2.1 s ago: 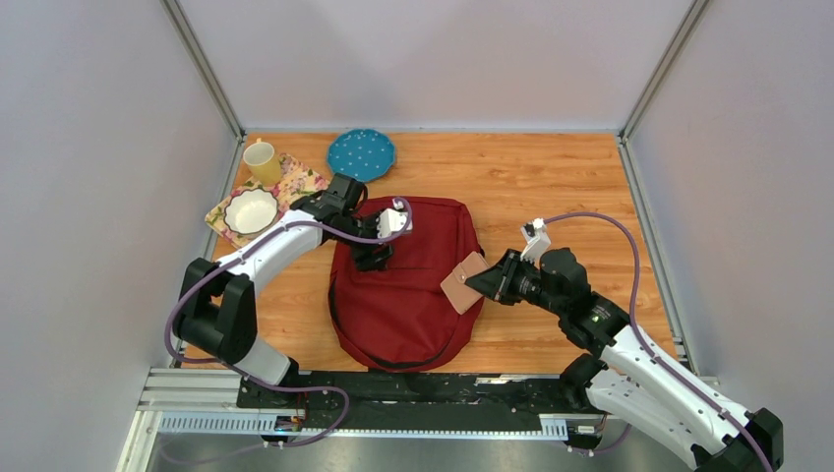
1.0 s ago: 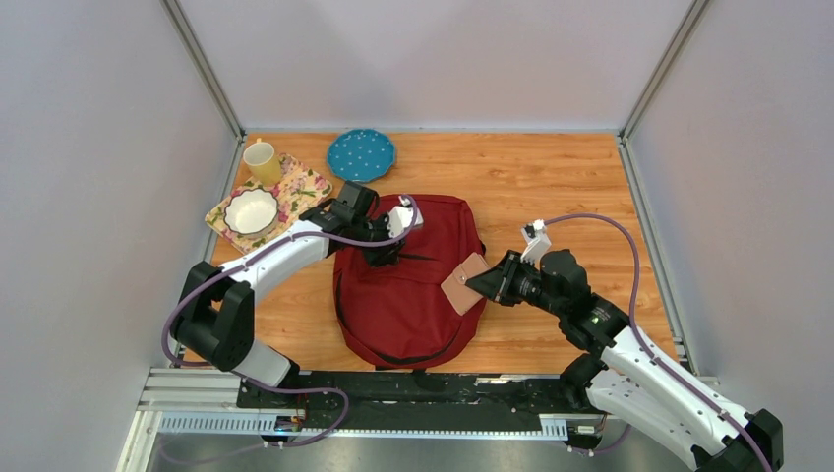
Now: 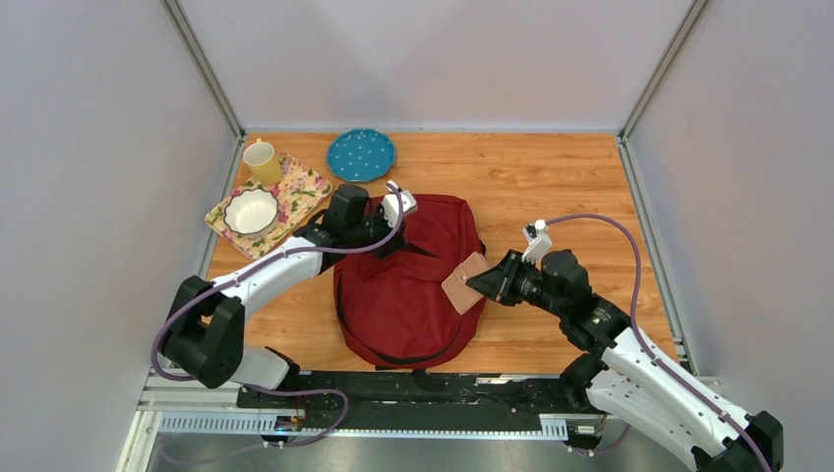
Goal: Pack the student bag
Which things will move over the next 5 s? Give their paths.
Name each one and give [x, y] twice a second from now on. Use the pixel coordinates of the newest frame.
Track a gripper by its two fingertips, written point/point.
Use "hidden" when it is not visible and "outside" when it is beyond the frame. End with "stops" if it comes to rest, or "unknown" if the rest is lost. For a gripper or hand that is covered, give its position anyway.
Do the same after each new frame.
red backpack: [408, 280] [408, 280] [412, 281] [415, 281] [421, 282] stops
tan leather wallet: [465, 283] [455, 286] [439, 279] [422, 272] [424, 264] [427, 256] [421, 252] [418, 251] [418, 249] [418, 249] hidden
robot's right gripper: [468, 282]/[470, 282] [457, 284]/[458, 285] [437, 284]/[437, 284] [414, 271]/[415, 272] [432, 257]/[432, 258] [436, 239]/[436, 240] [414, 238]/[415, 239] [420, 239]/[424, 246] [419, 239]/[420, 240] [424, 240]/[430, 248] [419, 239]/[419, 239]

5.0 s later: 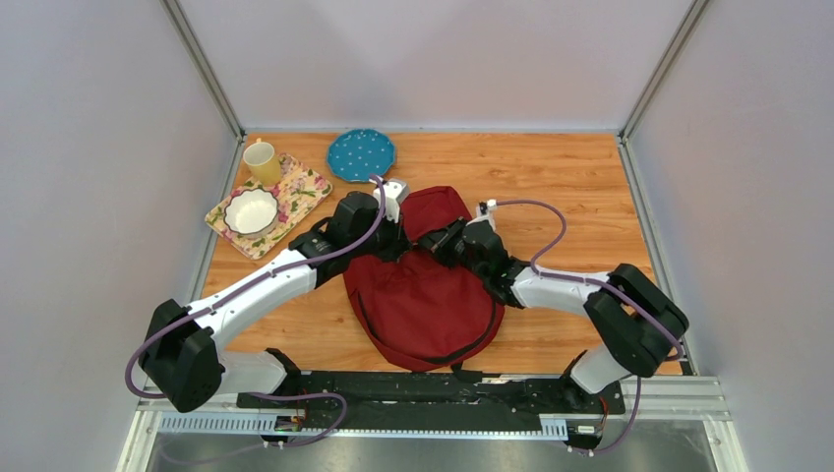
robot's left gripper: [412, 246]/[412, 246] [409, 245]/[409, 245] [398, 260]/[409, 266] [381, 259]/[398, 271] [381, 269]/[400, 282] [386, 281]/[387, 282] [392, 282]/[392, 282] [391, 286]/[391, 286] [396, 287]/[398, 290] [380, 266]/[396, 284] [378, 270]/[396, 284]
robot's right gripper: [417, 236]/[417, 237] [419, 234]/[432, 243] [464, 237]/[481, 245] [445, 242]/[462, 247] [423, 234]/[443, 237] [441, 234]/[454, 234] [455, 228]/[455, 228] [446, 226]/[450, 226] [438, 256]/[443, 256] [446, 237]/[460, 236] [453, 266]/[468, 265]

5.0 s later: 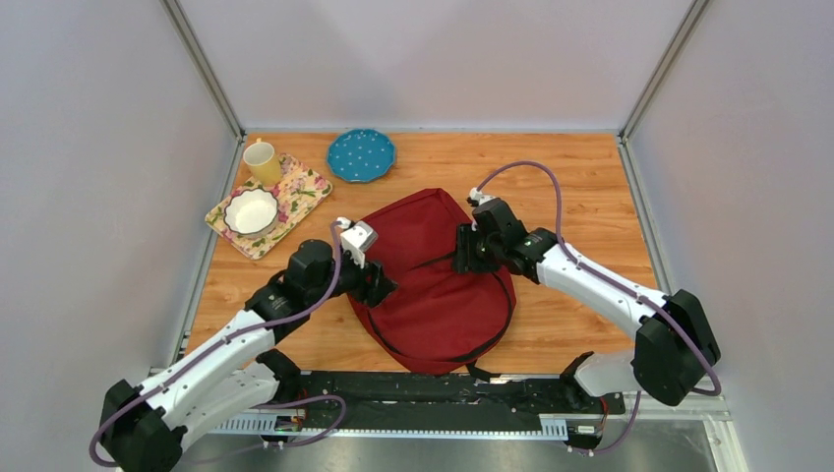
robot's left gripper: [380, 270]/[397, 284] [409, 268]/[422, 286] [413, 284]/[419, 294] [409, 276]/[419, 295] [371, 253]/[395, 272] [338, 267]/[369, 270] [340, 287]/[365, 279] [350, 284]/[369, 273] [358, 278]/[363, 275] stops
robot's right gripper: [453, 266]/[468, 265] [453, 260]/[468, 259] [454, 260]/[469, 259] [453, 258]/[467, 257] [436, 252]/[441, 252] [426, 247]/[439, 245] [407, 269]/[420, 265] [392, 274]/[405, 268] [379, 278]/[392, 272] [385, 275]/[393, 271] [386, 276]/[393, 272]

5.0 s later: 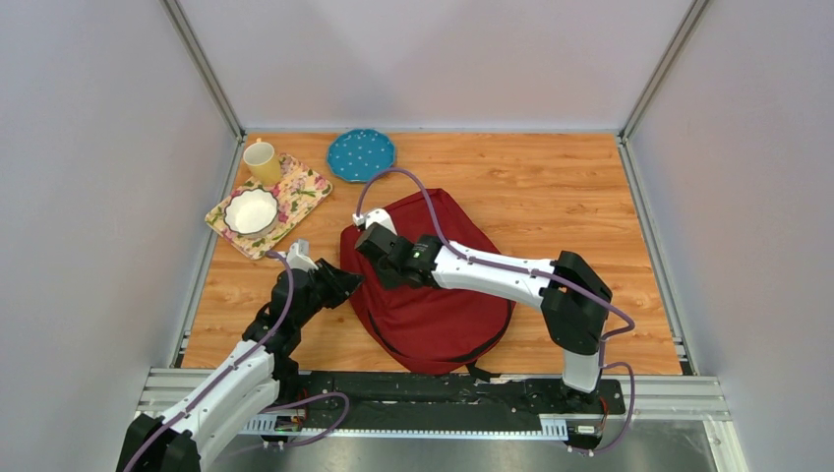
robot's left gripper: [359, 278]/[361, 276] [356, 281]/[369, 272] [363, 286]/[377, 275] [373, 282]/[373, 282] [374, 278]/[374, 278] [371, 281]/[383, 274] [372, 280]/[387, 274] [382, 292]/[396, 288] [390, 287]/[390, 287] [385, 286]/[385, 286] [382, 287]/[382, 287]
robot's right gripper: [386, 276]/[393, 272] [390, 275]/[390, 275] [391, 275]/[391, 275] [389, 277]/[389, 277] [409, 262]/[409, 262] [413, 264]/[413, 264] [411, 265]/[411, 265] [411, 264]/[411, 264] [411, 265]/[411, 265] [429, 249]/[429, 249] [459, 239]/[459, 239]

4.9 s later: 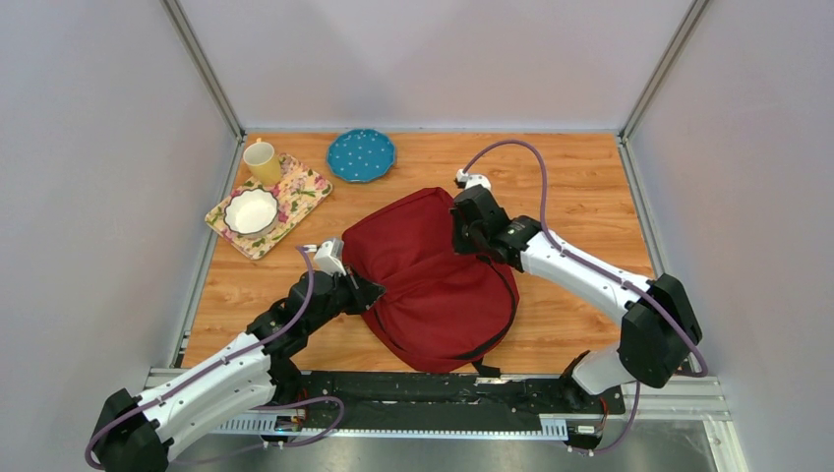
robot's left gripper: [382, 287]/[382, 287] [383, 287]/[383, 287] [382, 287]/[382, 287] [383, 288]/[383, 288] [383, 289]/[383, 289] [384, 289]/[384, 289] [385, 290]/[385, 290] [384, 289]/[384, 289] [372, 293]/[390, 292] [359, 313]/[380, 311] [376, 296]/[395, 292]
robot's right gripper: [455, 240]/[455, 240] [461, 242]/[461, 242] [473, 236]/[473, 236] [459, 235]/[481, 239] [442, 235]/[458, 235] [444, 247]/[456, 245] [447, 246]/[447, 246] [469, 234]/[469, 234] [476, 232]/[505, 234] [489, 263]/[518, 271] [470, 297]/[494, 305]

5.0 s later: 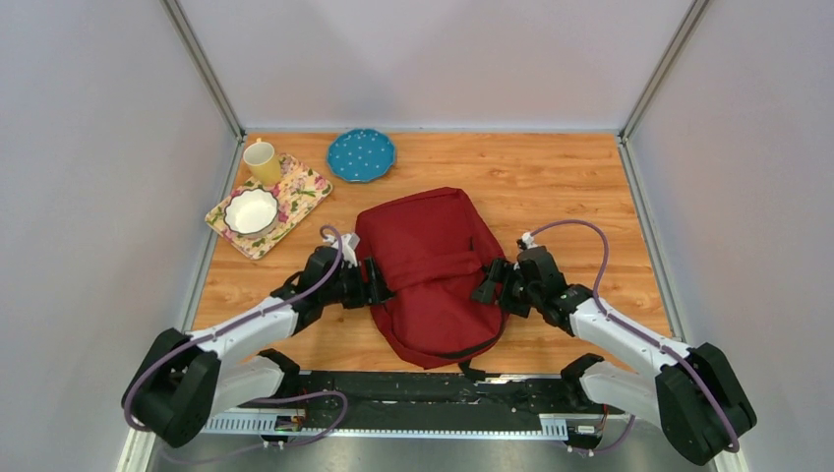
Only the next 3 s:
robot's left gripper: [375, 297]/[395, 293] [384, 273]/[403, 270] [344, 260]/[368, 258] [348, 275]/[370, 272] [339, 270]/[362, 265] [309, 240]/[341, 238] [299, 249]/[330, 244]
robot's right gripper: [470, 297]/[494, 305] [464, 290]/[491, 298] [491, 268]/[524, 277] [468, 293]/[494, 301] [483, 262]/[515, 270] [545, 223]/[578, 241] [550, 224]/[583, 242]

